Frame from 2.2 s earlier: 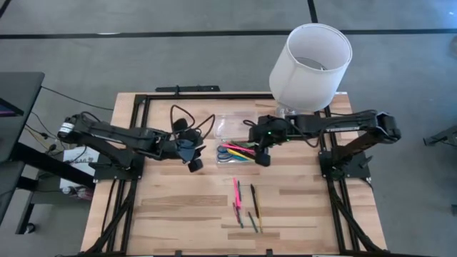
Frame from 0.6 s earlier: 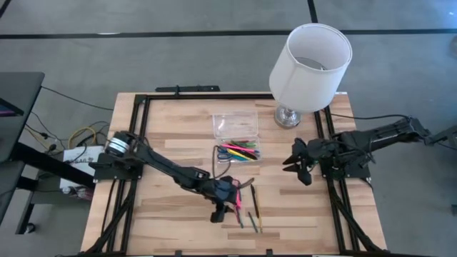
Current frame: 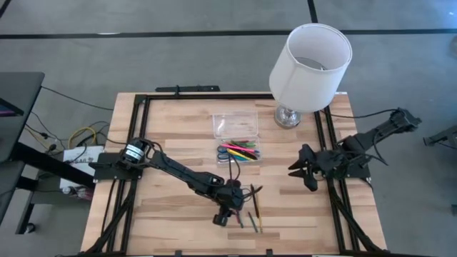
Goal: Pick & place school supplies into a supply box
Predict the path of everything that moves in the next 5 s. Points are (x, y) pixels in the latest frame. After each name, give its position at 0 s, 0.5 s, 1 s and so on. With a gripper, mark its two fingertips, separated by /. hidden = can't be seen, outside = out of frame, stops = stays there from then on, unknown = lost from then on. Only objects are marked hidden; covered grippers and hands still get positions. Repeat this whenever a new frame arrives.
short red pencil: (236, 213) (234, 212) (235, 209) (235, 207) (234, 203) (243, 188) (244, 154) stops
short dark green pencil: (240, 218) (240, 218) (245, 212) stops
short teal pencil: (239, 191) (244, 191) (248, 189) (249, 188) (249, 188) (249, 188) (249, 188) (249, 188) (249, 188) (249, 188) hidden
robot's left gripper: (238, 208)/(235, 214) (233, 205)/(231, 212) (231, 208)/(230, 210) (222, 207)/(222, 208) (215, 199)/(215, 200) (227, 185)/(226, 185) (230, 153)/(230, 154) (230, 149)/(230, 153) (231, 147)/(231, 153) (217, 148)/(217, 155) (201, 155)/(202, 162)
robot's right gripper: (289, 175)/(289, 170) (289, 174)/(289, 169) (289, 173)/(289, 168) (291, 173)/(291, 168) (290, 170)/(291, 165) (290, 170)/(291, 165) (290, 169)/(291, 164) (289, 170)/(290, 165) (279, 175)/(280, 171) (256, 182)/(258, 178) (241, 191)/(243, 186)

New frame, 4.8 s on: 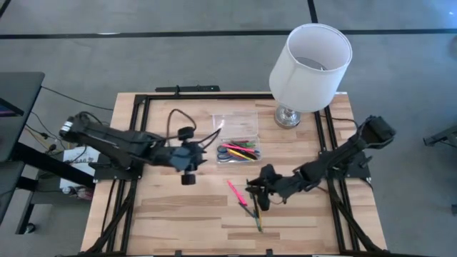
long yellow pencil: (259, 210) (259, 210) (259, 210) (259, 210) (259, 210) (259, 210) (259, 210) (263, 210) (268, 209) (278, 209) (286, 209)
robot's left gripper: (207, 153)/(208, 159) (197, 159)/(198, 166) (196, 171)/(197, 178) (196, 181)/(194, 188) (196, 158)/(195, 163) (195, 153)/(194, 158) stops
robot's right gripper: (246, 189)/(247, 184) (238, 192)/(241, 187) (235, 194)/(237, 190) (235, 193)/(237, 188) (235, 194)/(238, 190) (236, 194)/(239, 190) (238, 194)/(241, 190) (240, 190)/(243, 187) (243, 187)/(243, 187) (240, 186)/(240, 186) (229, 179)/(229, 179)

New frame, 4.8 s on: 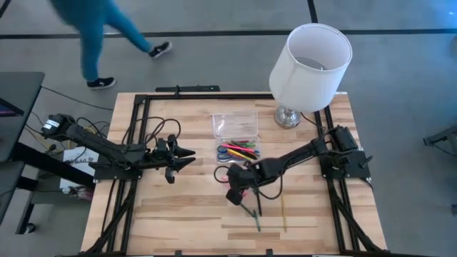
pink highlighter: (234, 187) (225, 200) (223, 202) (223, 202) (223, 203) (223, 203) (224, 200) (227, 194) hidden hidden hidden
robot's left gripper: (196, 153)/(196, 158) (196, 153)/(196, 158) (196, 153)/(196, 158) (196, 153)/(196, 158) (196, 153)/(196, 158) (196, 153)/(196, 158) (196, 153)/(197, 158) (196, 152)/(196, 157) (193, 150)/(193, 155) (188, 148)/(188, 153) (187, 152)/(187, 157)
robot's right gripper: (232, 185)/(232, 185) (226, 185)/(226, 185) (221, 202)/(221, 200) (221, 204)/(220, 198) (219, 206)/(218, 200) (221, 206)/(221, 201) (226, 200)/(226, 199) (230, 188)/(230, 188) (230, 180)/(230, 180) (232, 165)/(232, 165) (235, 148)/(235, 147)

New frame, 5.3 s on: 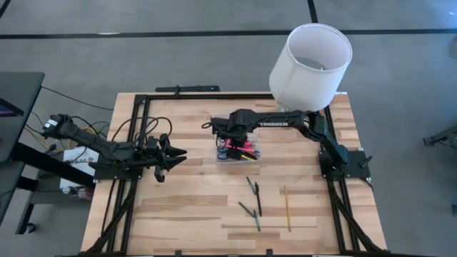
robot's left gripper: (187, 152)/(187, 157) (187, 152)/(187, 157) (188, 156)/(187, 160) (190, 163)/(189, 168) (199, 174)/(197, 179) (210, 179)/(208, 185) (239, 191)/(238, 197) (246, 189)/(244, 194) (247, 190)/(246, 196) (244, 195)/(243, 200) (246, 203)/(244, 208)
robot's right gripper: (238, 144)/(238, 144) (238, 149)/(239, 146) (239, 150)/(241, 145) (246, 146)/(249, 140) (251, 159)/(253, 153) (263, 171)/(266, 166) (279, 177)/(281, 172) (290, 178)/(291, 173) (297, 162)/(297, 156) (292, 157)/(292, 152) (288, 154)/(288, 149)

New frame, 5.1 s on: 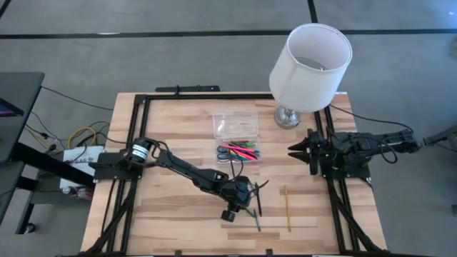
robot's left gripper: (247, 203)/(245, 209) (245, 204)/(243, 209) (242, 206)/(242, 207) (240, 205)/(240, 206) (240, 197)/(240, 198) (243, 174)/(243, 174) (236, 146)/(236, 147) (235, 141)/(235, 143) (235, 142)/(235, 147) (244, 150)/(243, 154) (246, 153)/(245, 157)
robot's right gripper: (288, 154)/(288, 149) (288, 155)/(288, 150) (287, 153)/(288, 149) (287, 153)/(288, 149) (287, 152)/(288, 148) (287, 152)/(288, 148) (287, 151)/(288, 147) (286, 151)/(287, 148) (283, 154)/(284, 152) (280, 165)/(281, 162) (277, 175)/(279, 173)

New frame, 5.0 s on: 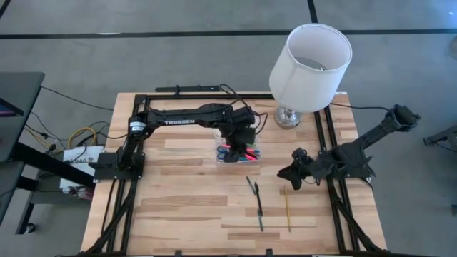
long yellow pencil: (287, 208) (287, 208) (287, 208) (287, 208) (287, 208) (287, 208) (287, 208) (287, 208) (286, 204) (281, 186) (269, 167)
robot's left gripper: (246, 153)/(245, 157) (251, 148)/(249, 152) (244, 145)/(242, 149) (218, 122)/(219, 127) (205, 122)/(206, 127) (205, 123)/(207, 128) (205, 123)/(206, 128) (204, 127)/(205, 131) stops
robot's right gripper: (277, 175)/(279, 173) (277, 181)/(278, 178) (275, 188)/(276, 184) (286, 194)/(289, 192) (287, 208)/(292, 207) (287, 214)/(292, 213) (287, 212)/(290, 211) (287, 209)/(287, 209) (287, 206)/(287, 206) (285, 192)/(285, 192) (262, 161)/(262, 161)

